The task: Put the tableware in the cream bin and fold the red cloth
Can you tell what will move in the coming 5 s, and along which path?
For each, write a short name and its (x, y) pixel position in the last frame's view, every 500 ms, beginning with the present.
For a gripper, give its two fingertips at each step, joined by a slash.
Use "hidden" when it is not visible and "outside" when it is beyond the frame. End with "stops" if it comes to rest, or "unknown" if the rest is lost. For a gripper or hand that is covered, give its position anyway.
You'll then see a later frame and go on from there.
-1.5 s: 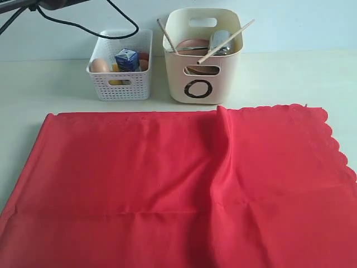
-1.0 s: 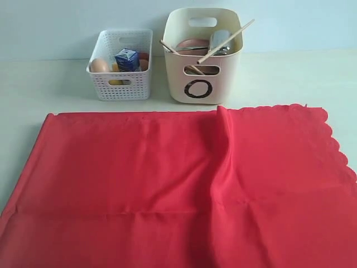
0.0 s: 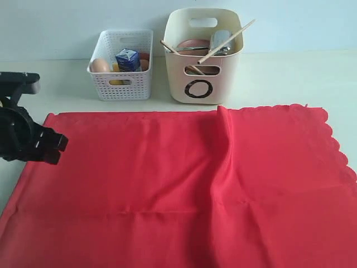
red cloth: (181, 193) (174, 193) (166, 193) (139, 185) (126, 180) (163, 194) (187, 193) (196, 193) stops
robot's left gripper: (30, 154)/(58, 157) (21, 179)/(55, 181) (44, 173)/(47, 173) outside (33, 103)/(37, 104) (159, 143)/(162, 145) (210, 130)/(235, 140) (146, 84)/(149, 87) (76, 209)/(77, 211) (147, 229)/(148, 230) outside
robot's right gripper: outside outside outside (315, 195)/(316, 195) (230, 233)/(230, 233) (232, 215)/(232, 215) (289, 139)/(289, 139) (288, 139)/(288, 139) stops

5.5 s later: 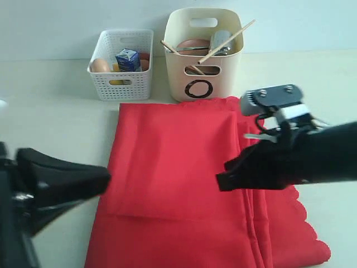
red cloth: (196, 193) (199, 192) (276, 167) (284, 164) (292, 160) (329, 160) (329, 158) (324, 150) (313, 134) (299, 116) (295, 109)
robot's left gripper: (99, 180)/(100, 181) outside (7, 172)/(7, 173) (13, 183)/(14, 185) (19, 194)/(20, 195) (20, 196)/(21, 197) (21, 197)/(21, 198) (21, 197)/(21, 198) (21, 196)/(21, 197) (24, 200)/(24, 202) outside
robot's right gripper: (223, 170)/(223, 170) (191, 201)/(192, 201) (290, 177)/(291, 177) (245, 131)/(245, 131) (244, 154)/(244, 154) (315, 145)/(315, 145) (342, 137)/(343, 137) (296, 113)/(297, 113) (325, 107)/(326, 107) (286, 99)/(286, 99) outside

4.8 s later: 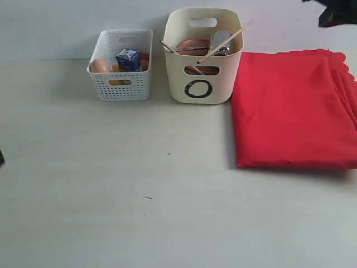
robot's left gripper: outside/(0, 156) outside outside outside outside outside outside outside stops
robot's right gripper: (321, 21)/(321, 21) outside outside outside outside outside stops

